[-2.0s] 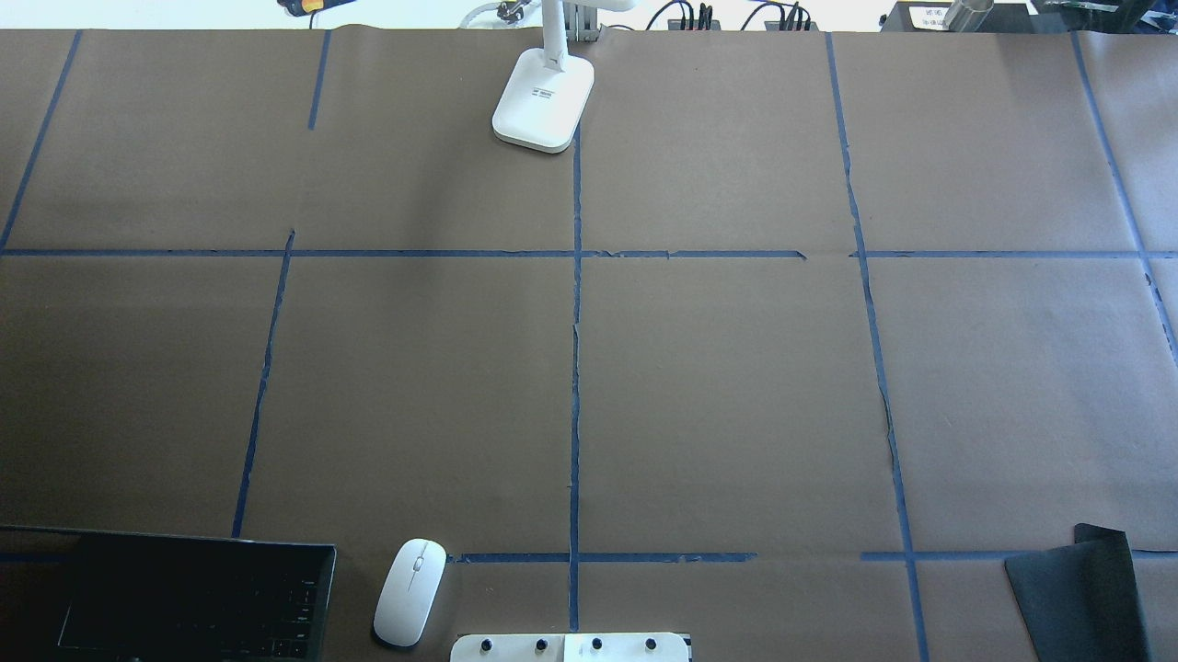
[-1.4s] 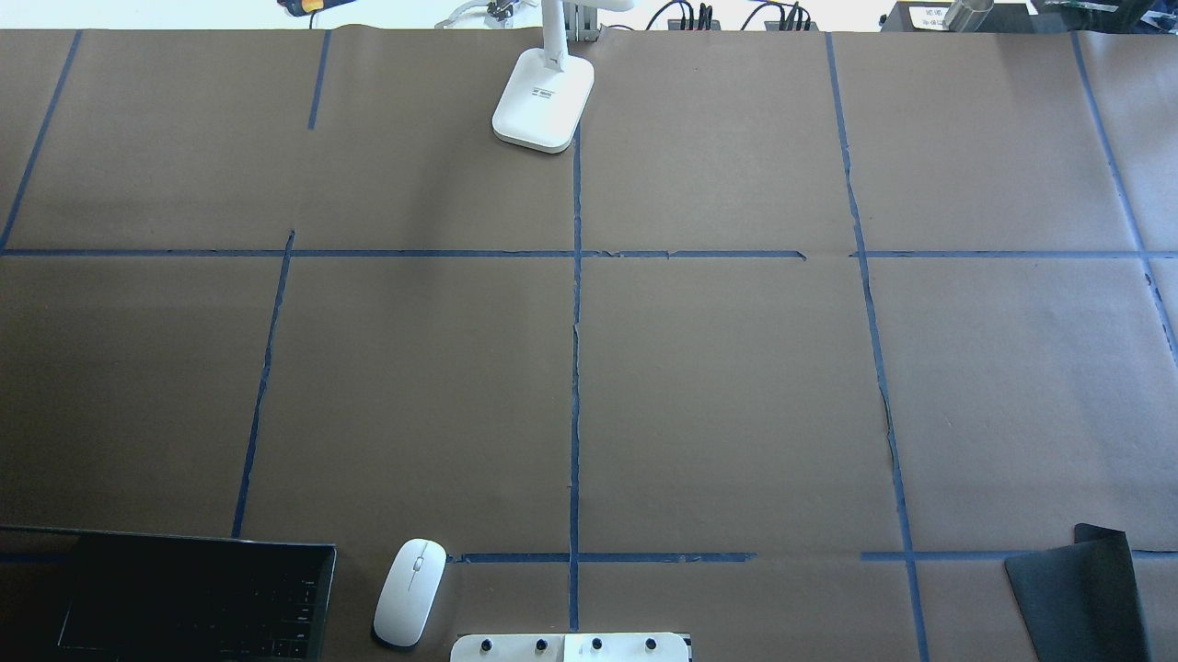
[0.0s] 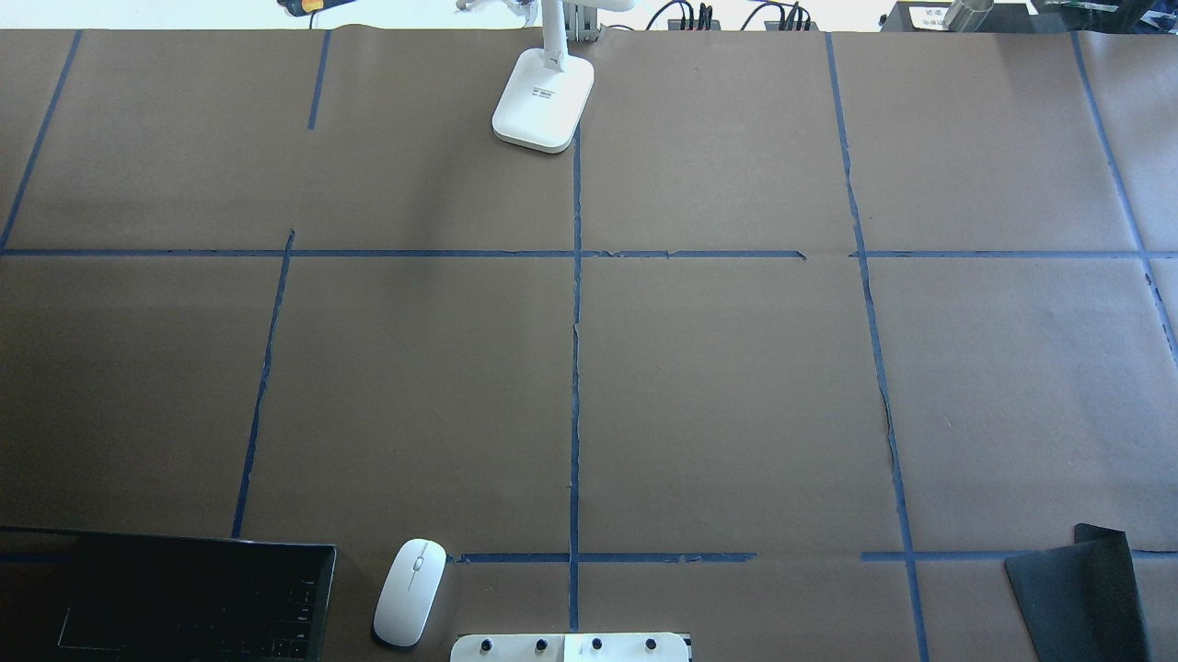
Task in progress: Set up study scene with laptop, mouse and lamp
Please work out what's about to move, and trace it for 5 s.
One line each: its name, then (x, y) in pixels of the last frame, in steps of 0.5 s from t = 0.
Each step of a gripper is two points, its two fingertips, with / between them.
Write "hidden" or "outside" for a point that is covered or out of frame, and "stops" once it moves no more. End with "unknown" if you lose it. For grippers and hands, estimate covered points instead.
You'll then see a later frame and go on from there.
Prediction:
gray open laptop: (166, 616) (166, 616) (166, 616) (166, 616) (166, 616) (166, 616) (166, 616) (156, 616) (157, 590) (202, 514) (301, 405)
robot's left gripper: outside outside/(44, 361) outside/(76, 394) (31, 538)/(107, 448) (35, 553)/(98, 458) (53, 558)/(105, 475) (72, 559)/(112, 494) (99, 525)/(102, 520) (103, 492)/(106, 487) (118, 393)/(121, 388) (260, 271)/(262, 267)

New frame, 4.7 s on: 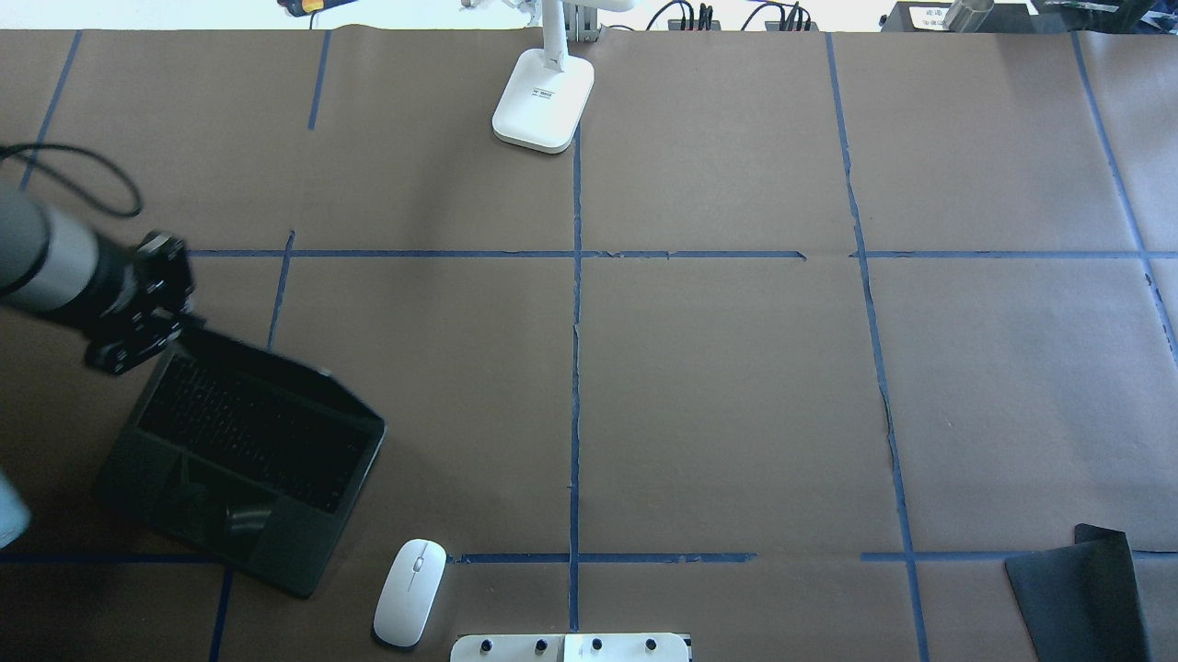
gray open laptop: (243, 456) (357, 355) (417, 342) (476, 332) (542, 304) (551, 260) (552, 239) stops
robot's left gripper: (185, 334)/(187, 330) (318, 230)/(320, 226) (428, 212)/(429, 208) (527, 207)/(527, 203) (551, 180)/(551, 176) (540, 138)/(540, 135) (553, 142)/(553, 125) (558, 162)/(568, 84) (534, 221)/(561, 140) (481, 349)/(525, 275) (462, 440)/(521, 378)
robot's right gripper: outside outside outside outside outside outside outside outside outside (1155, 422)/outside (1111, 475)/(1176, 491)

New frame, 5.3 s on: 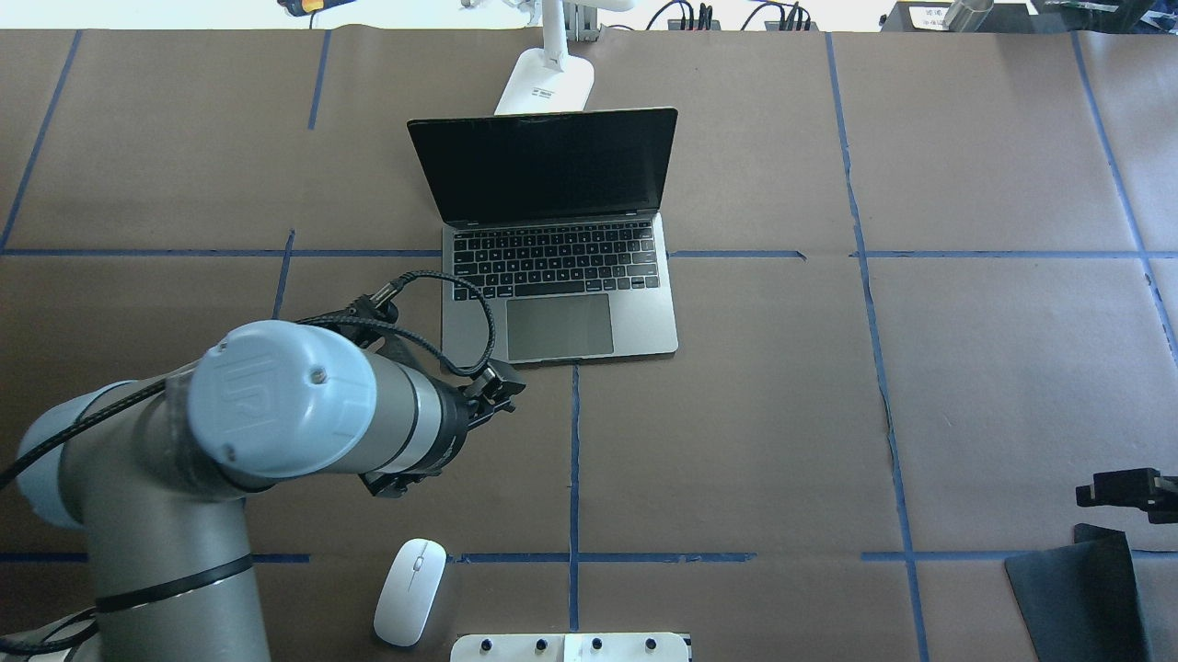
black mouse pad: (1079, 605) (1079, 605) (1077, 606) (1041, 584) (930, 500) (830, 414) (763, 322) (750, 283) stops
robot's left gripper: (442, 459)/(508, 401) (432, 466)/(501, 408) (431, 468)/(501, 408) (430, 466)/(500, 407) (415, 469)/(485, 410) (379, 474)/(455, 425) (349, 480)/(427, 435) (321, 517)/(407, 502) (359, 542)/(436, 559) (387, 540)/(455, 565) (382, 540)/(449, 572)
robot's right gripper: (1081, 495)/(1148, 511) (1072, 527)/(1139, 543) (1079, 540)/(1135, 553) (1089, 539)/(1096, 541) (989, 463)/(990, 463) (858, 338)/(858, 338) (798, 235)/(799, 235) (786, 206)/(808, 218) (818, 160)/(873, 191) (864, 162)/(920, 190) (868, 162)/(924, 190)

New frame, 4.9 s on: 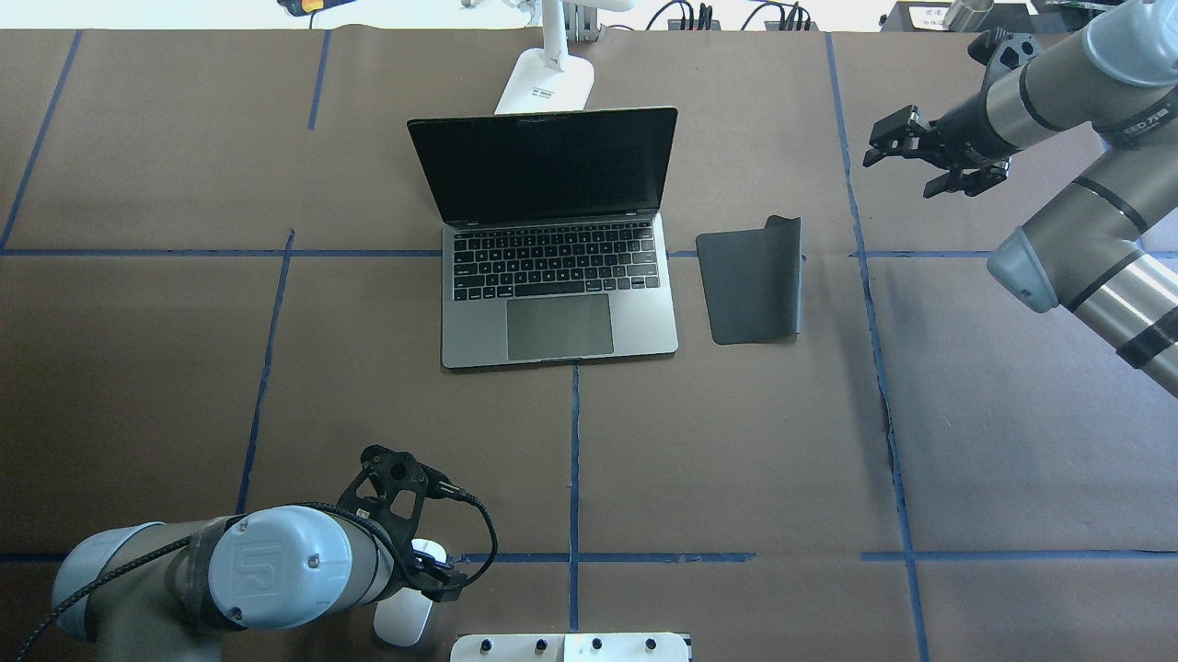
white computer mouse: (409, 590) (409, 590) (409, 590) (414, 587) (432, 577) (469, 550) (561, 470) (658, 385) (731, 327) (748, 306) (757, 290)
robot's left gripper: (381, 539)/(448, 570) (387, 555)/(453, 587) (384, 569)/(450, 601) (380, 571)/(443, 601) (393, 576)/(436, 596) (441, 542)/(486, 562) (534, 464)/(580, 478) (630, 381)/(678, 389) (715, 319)/(760, 321) (742, 291)/(786, 289) (736, 281)/(779, 278)
robot's right gripper: (868, 162)/(924, 190) (866, 162)/(922, 190) (863, 160)/(919, 188) (861, 158)/(916, 186) (860, 155)/(916, 184) (867, 148)/(924, 179) (884, 137)/(941, 169) (902, 135)/(960, 167) stops

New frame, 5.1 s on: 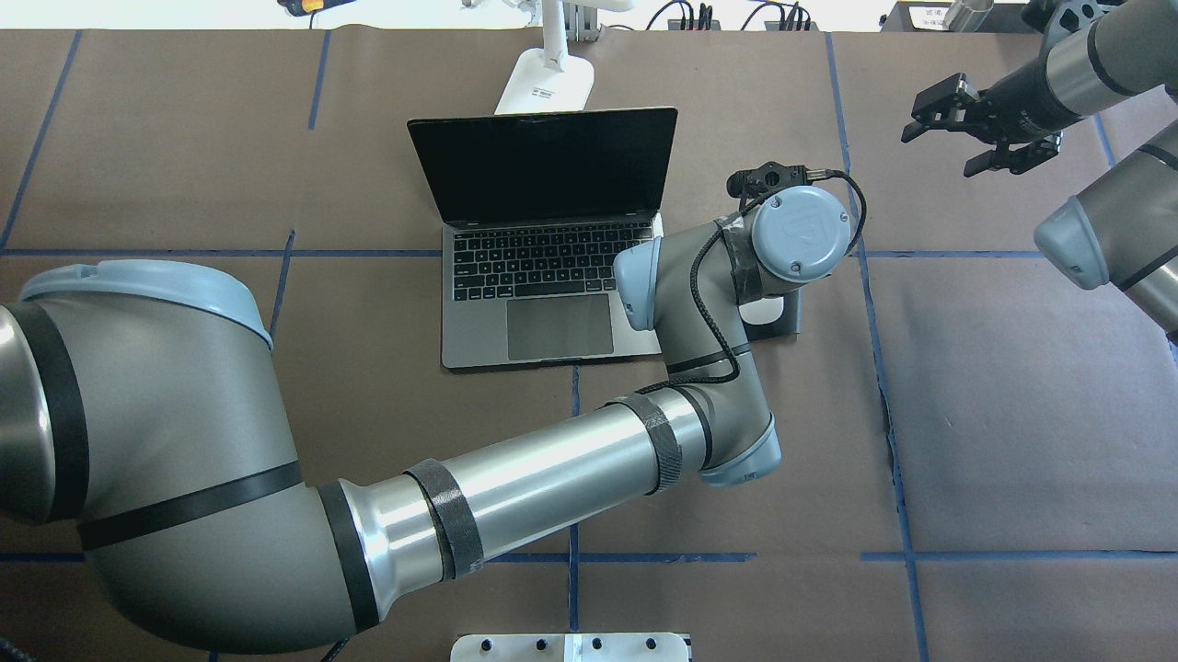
robot's left gripper: (735, 280)/(779, 277) (731, 277)/(786, 273) (731, 268)/(799, 262) (738, 257)/(809, 249) (656, 265)/(730, 255) (514, 261)/(585, 249) (348, 251)/(414, 257) (168, 225)/(229, 244) outside outside outside
robot's right gripper: (906, 138)/(964, 169) (905, 138)/(963, 170) (902, 139)/(959, 171) (936, 121)/(994, 153) (1025, 91)/(1089, 114) (1126, 127)/outside (1167, 184)/outside (1172, 195)/outside (1175, 206)/outside outside outside

